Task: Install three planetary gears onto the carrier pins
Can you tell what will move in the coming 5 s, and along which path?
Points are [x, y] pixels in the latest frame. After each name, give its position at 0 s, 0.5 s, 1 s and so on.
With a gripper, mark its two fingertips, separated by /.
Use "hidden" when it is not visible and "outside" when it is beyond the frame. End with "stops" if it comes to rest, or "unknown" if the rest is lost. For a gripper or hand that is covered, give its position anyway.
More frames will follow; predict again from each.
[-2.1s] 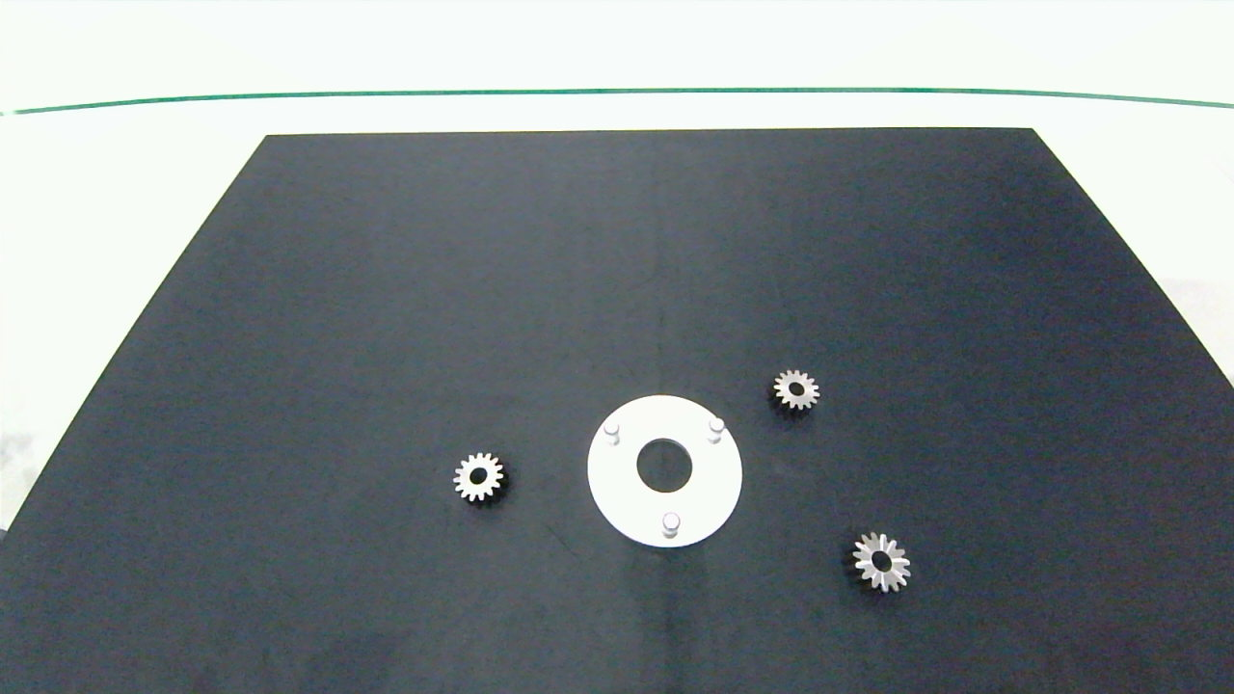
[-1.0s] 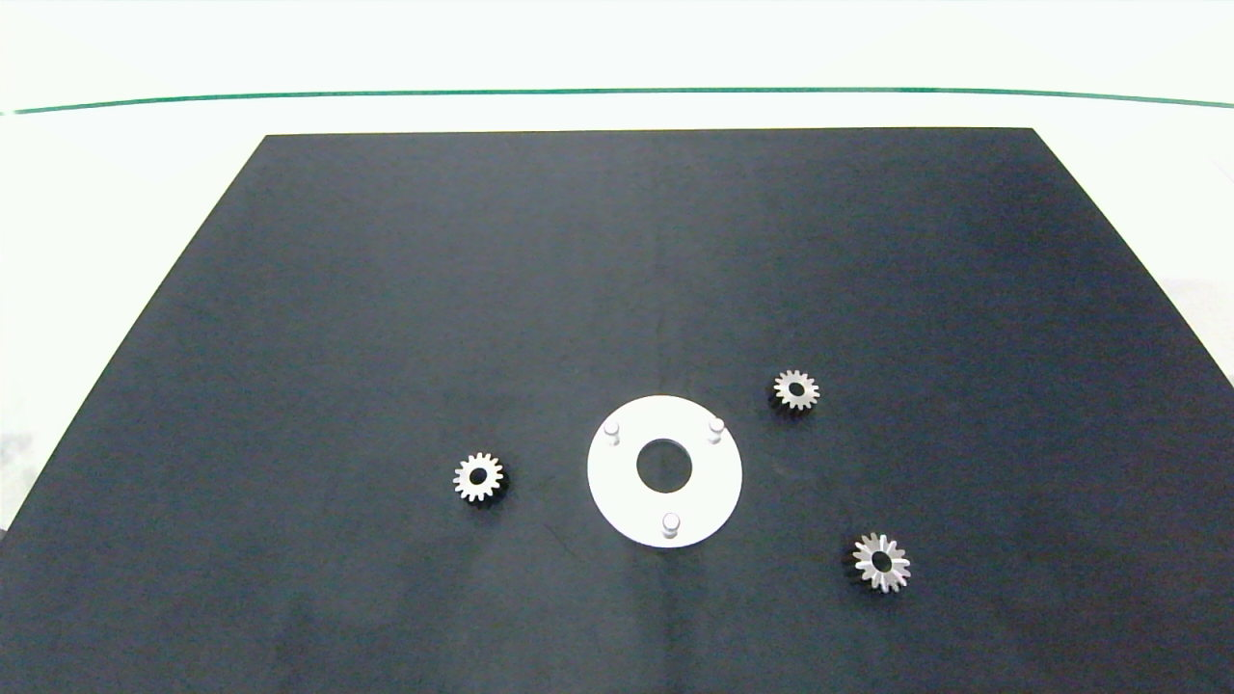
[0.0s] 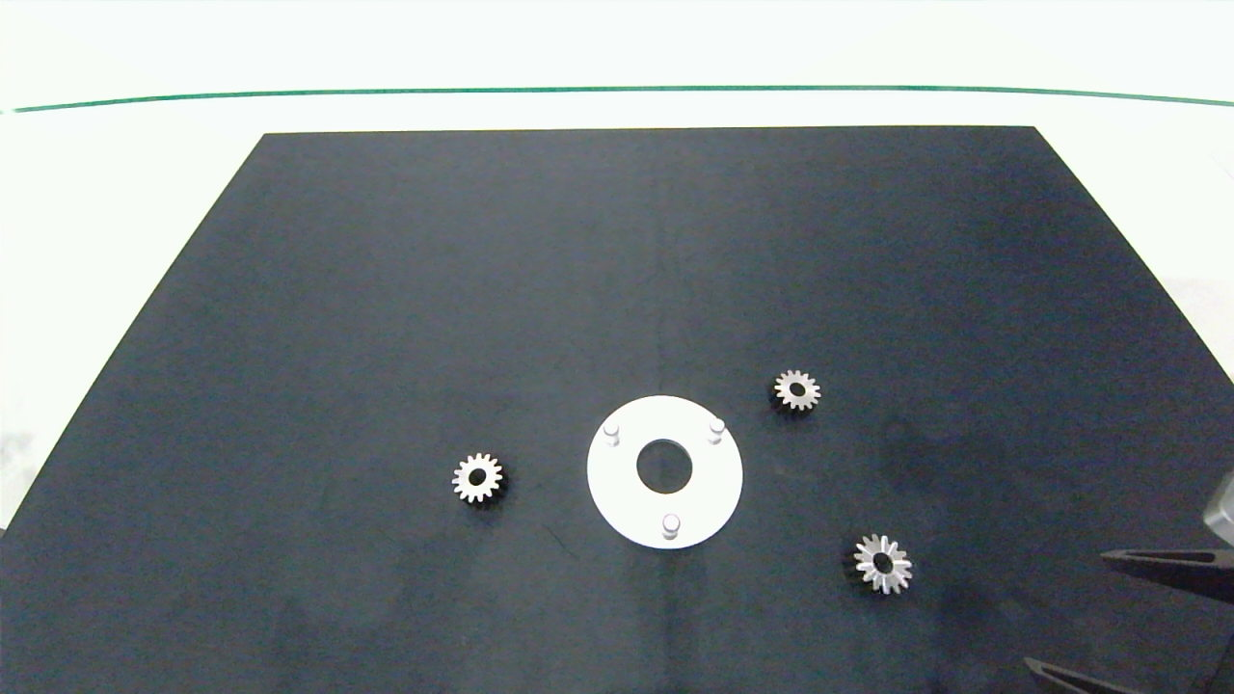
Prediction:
robot's right gripper: [1037, 658]/[1117, 555] [931, 622]/[1008, 527] [851, 596]/[927, 517] [842, 598]/[906, 531] [847, 579]/[900, 529] [847, 572]/[888, 534] [849, 565]/[877, 538] [855, 561]/[872, 545] [860, 554]/[868, 546] [863, 510]/[872, 500] [825, 558]/[904, 472]

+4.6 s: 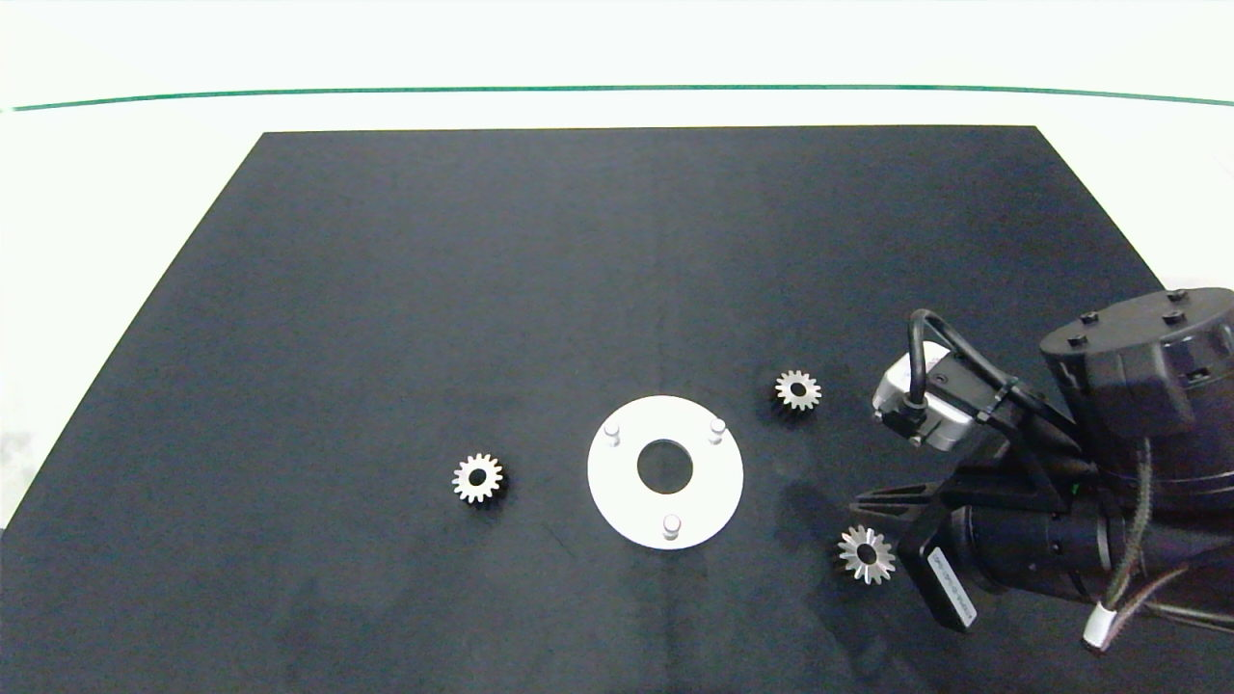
robot's right gripper: [858, 503]/[867, 494] [830, 568]/[909, 481] [850, 590]/[928, 506] [821, 577]/[896, 501] [818, 577]/[879, 515] [824, 572]/[874, 521] [832, 574]/[869, 536] [836, 565]/[862, 539] [842, 560]/[856, 546] [845, 553]/[849, 548] [845, 545]/[847, 542]

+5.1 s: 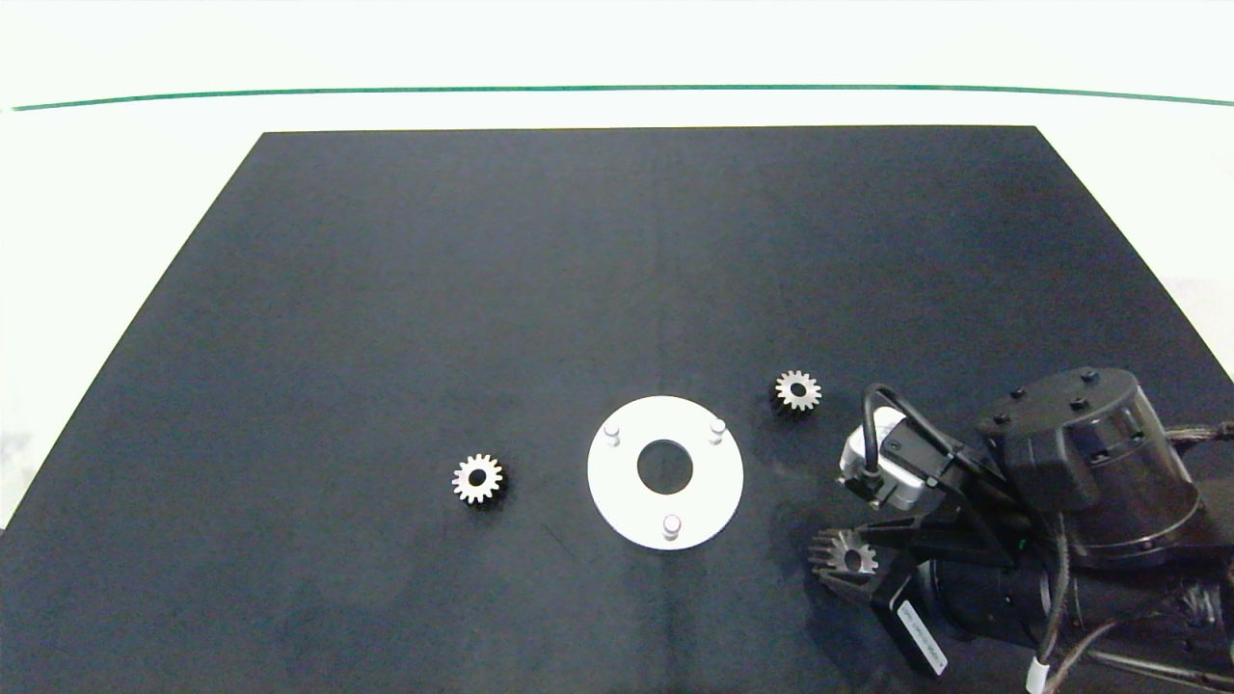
small metal gear: [843, 557] [815, 551] [787, 544] stops
robot's right gripper: [845, 548]/[848, 545] [842, 532]/[844, 529] [812, 513]/[815, 510] [777, 511]/[780, 508] [754, 586]/[829, 483] [787, 597]/[861, 498] [758, 579]/[833, 490] [748, 583]/[822, 495] [750, 578]/[816, 503] [747, 566]/[800, 507] [762, 567]/[804, 522]

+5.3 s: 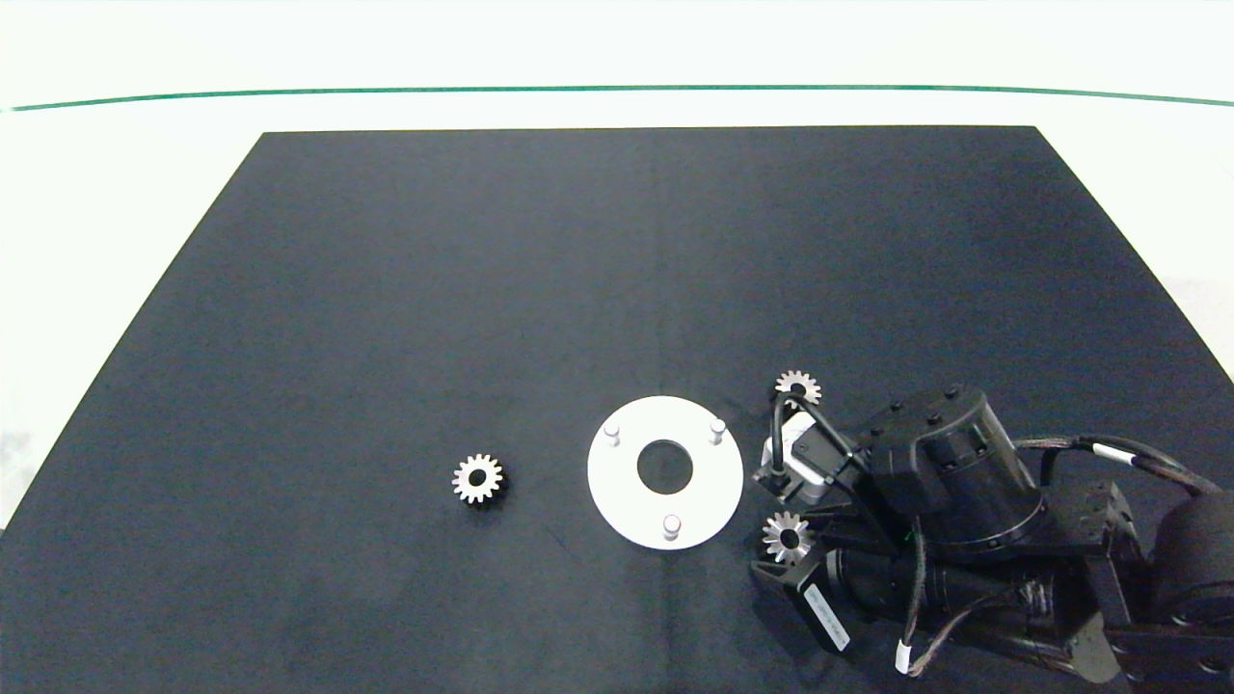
robot's right gripper: [764, 558]/[800, 520] [768, 552]/[793, 526] [774, 546]/[787, 533] [780, 543]/[785, 538] [779, 538]/[784, 533] [780, 542]/[785, 537] [746, 591]/[819, 503] [746, 598]/[817, 509] [739, 589]/[810, 505] [739, 576]/[799, 505] [749, 575]/[797, 517]

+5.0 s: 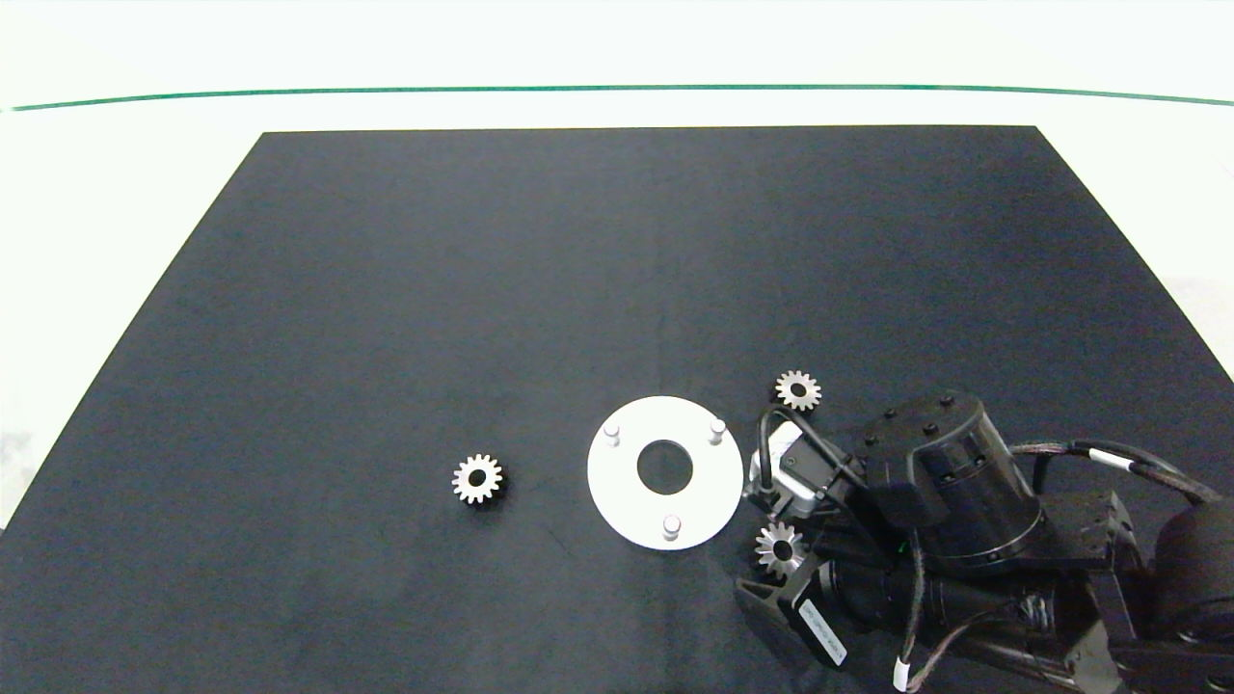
small metal gear: [779, 551] [779, 551] [779, 551] [779, 551] [779, 551] [775, 544] [770, 531] [744, 531] [710, 528] [695, 528] [683, 524]
robot's right gripper: [749, 575]/[797, 517] [754, 565]/[791, 520] [761, 558]/[787, 528] [767, 553]/[782, 535] [773, 548]/[778, 542] [775, 547]/[779, 541] [770, 535]/[775, 529] [728, 518]/[733, 512] [695, 519]/[700, 513] [684, 524]/[689, 518] [672, 514]/[677, 508]

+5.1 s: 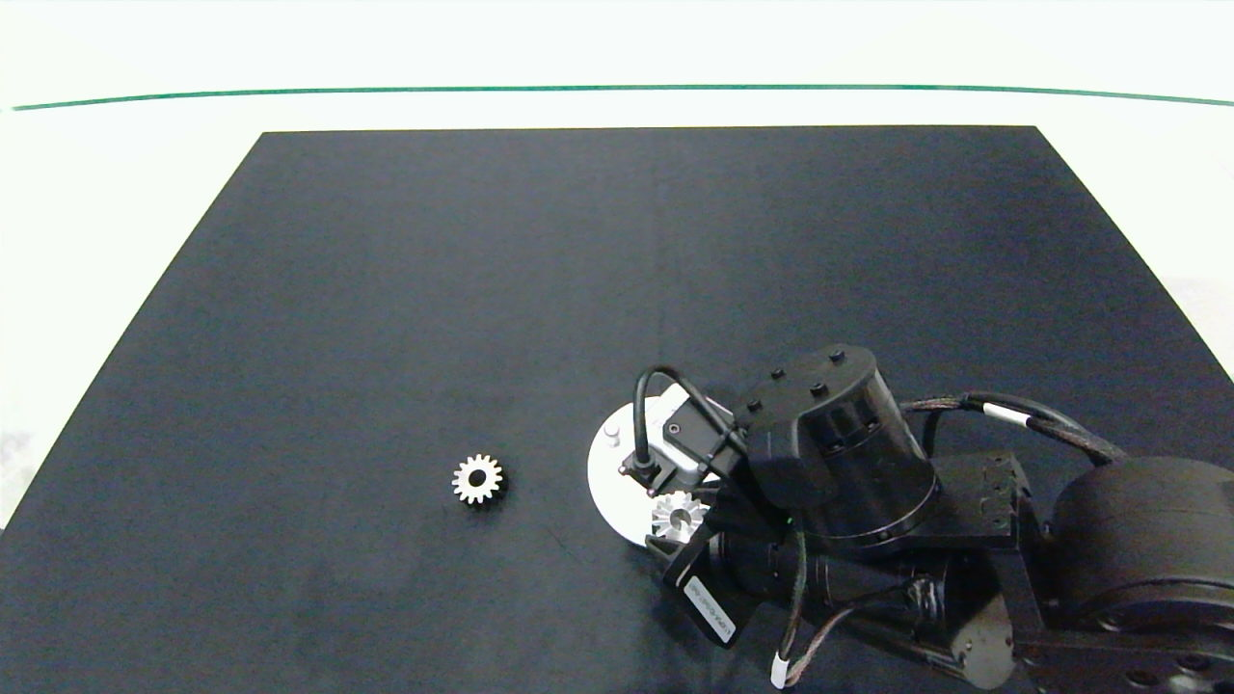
robot's right gripper: [670, 516]/[675, 510] [667, 516]/[672, 510] [667, 513]/[672, 507] [629, 559]/[707, 467] [644, 535]/[725, 448] [794, 396]/[882, 350] [772, 378]/[858, 340] [755, 404]/[835, 367] [756, 405]/[830, 370] [756, 402]/[818, 373] [760, 404]/[808, 381]

